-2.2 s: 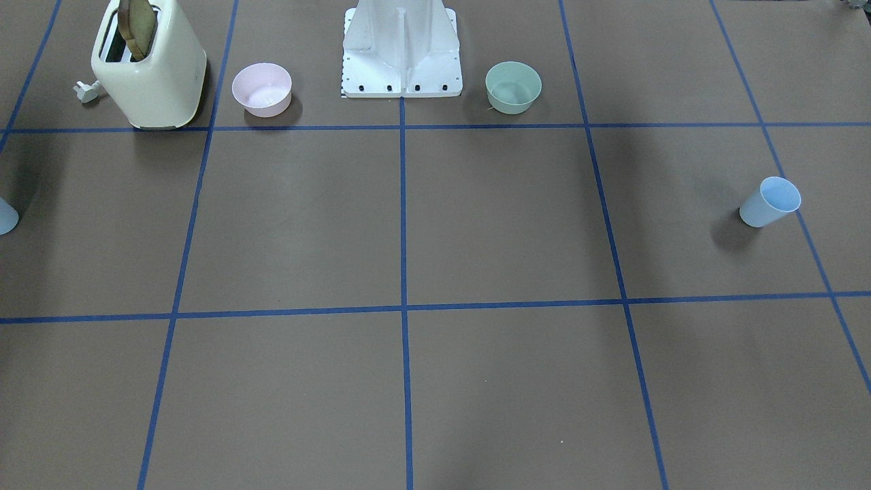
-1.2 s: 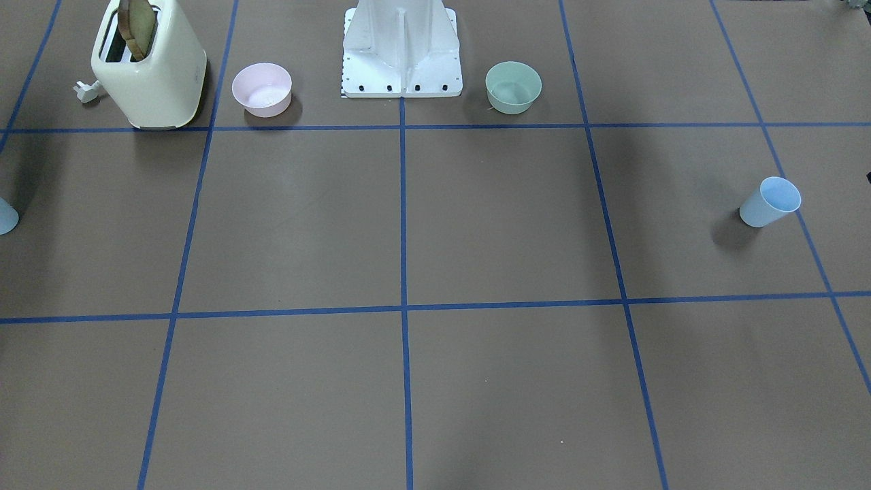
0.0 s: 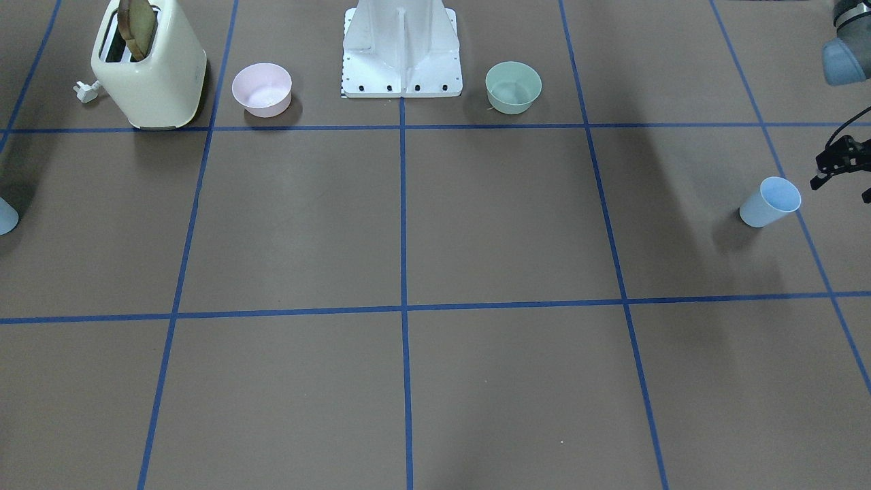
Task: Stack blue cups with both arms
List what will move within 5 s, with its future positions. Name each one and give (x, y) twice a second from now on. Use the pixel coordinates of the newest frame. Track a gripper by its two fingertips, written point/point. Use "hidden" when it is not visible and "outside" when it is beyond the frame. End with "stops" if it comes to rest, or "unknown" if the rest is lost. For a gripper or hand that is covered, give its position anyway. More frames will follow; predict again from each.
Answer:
light blue cup: (769, 201) (769, 201) (769, 201) (769, 201) (769, 201) (767, 202) (760, 202) (749, 201) (734, 195) (709, 193) (672, 196)
robot's left gripper: (857, 203)/(810, 190) (840, 207)/(795, 194) (832, 211)/(787, 198) (827, 212)/(785, 200) (808, 213)/(783, 205) (794, 214)/(783, 210) (784, 214)/(783, 213) (768, 208)/(766, 207) (751, 199)/(750, 199) (729, 203)/(728, 203) (696, 205)/(695, 205)

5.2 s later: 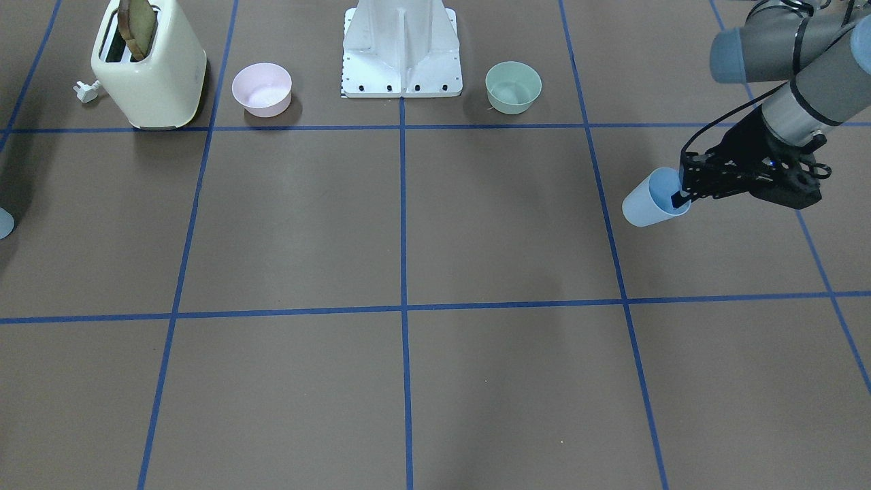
light blue cup: (656, 197) (561, 188) (465, 179) (436, 181) (422, 185) (409, 190) stops
light blue cup: (0, 220) (0, 234) (0, 248) (0, 257) (0, 265) (0, 273) (16, 270) (37, 264) (58, 257) (147, 232) (259, 201)
robot's left gripper: (677, 205)/(676, 205) (592, 205)/(590, 205) (480, 185)/(478, 185) (433, 178)/(432, 178) (421, 185)/(419, 185) (425, 191)/(424, 191) (428, 194)/(426, 194) (435, 191)/(414, 191) (469, 185)/(422, 180) (590, 206)/(538, 195) (746, 229)/(693, 214)
robot's right gripper: outside outside outside outside outside outside outside outside outside (142, 239)/(139, 239) (242, 202)/(240, 202)

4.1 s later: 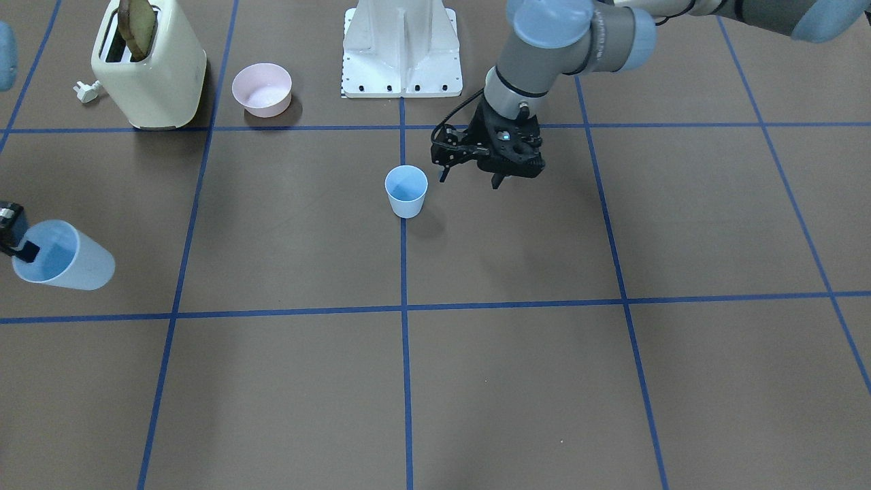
light blue cup: (63, 256) (174, 225) (282, 194) (337, 170) (373, 163) (393, 163) (397, 162) (401, 161) (405, 162) (408, 164) (409, 168)
robot's left gripper: (490, 187)/(441, 180) (633, 214)/(581, 201) (773, 229)/(718, 215) (851, 227)/(796, 210) outside/(840, 207) outside/(861, 209) stops
robot's right gripper: (26, 257)/(24, 257) (172, 231)/(169, 231) (259, 194)/(257, 193) (321, 167)/(318, 166) (358, 158)/(356, 158) (379, 158)/(377, 158) (385, 154)/(382, 154) (385, 155)/(383, 155) (386, 158)/(384, 158) (389, 160)/(387, 160) (391, 166)/(388, 166)

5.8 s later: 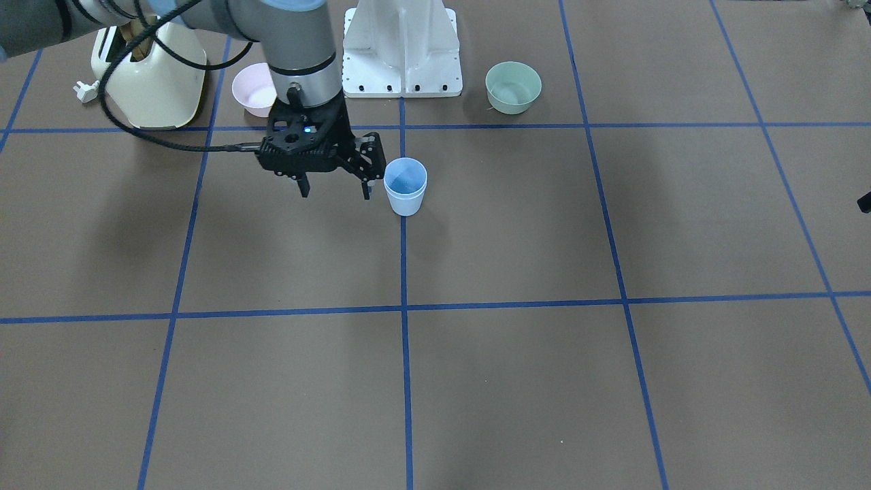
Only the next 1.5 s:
robot's left gripper: outside/(864, 209) outside/(868, 205) outside outside
robot's right gripper: (368, 196)/(317, 195) (215, 233)/(147, 236) outside outside

